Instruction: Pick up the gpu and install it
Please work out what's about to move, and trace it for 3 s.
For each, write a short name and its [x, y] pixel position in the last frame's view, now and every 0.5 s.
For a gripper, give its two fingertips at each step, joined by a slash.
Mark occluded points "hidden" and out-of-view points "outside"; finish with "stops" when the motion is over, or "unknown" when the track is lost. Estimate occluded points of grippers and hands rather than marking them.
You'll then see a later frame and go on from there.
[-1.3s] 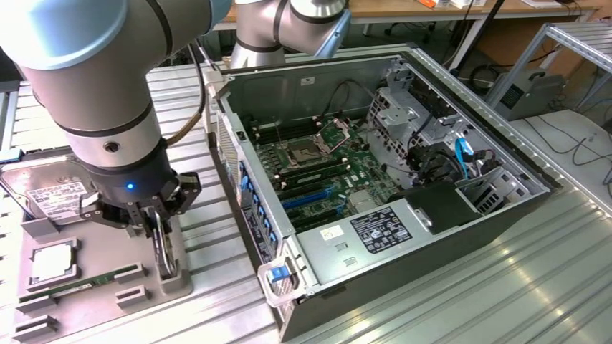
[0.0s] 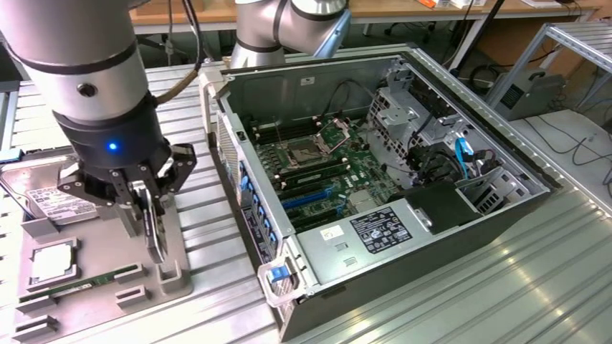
graphics card: [153, 224] [146, 210] [140, 197] [135, 186] [131, 177] [128, 170] [126, 168]
black two-finger gripper: [140, 218]/[160, 212] [131, 202]/[154, 197] [123, 187]/[148, 181] [117, 175]/[143, 169] [111, 165]/[140, 159] [108, 158]/[137, 152] [106, 155]/[136, 150]

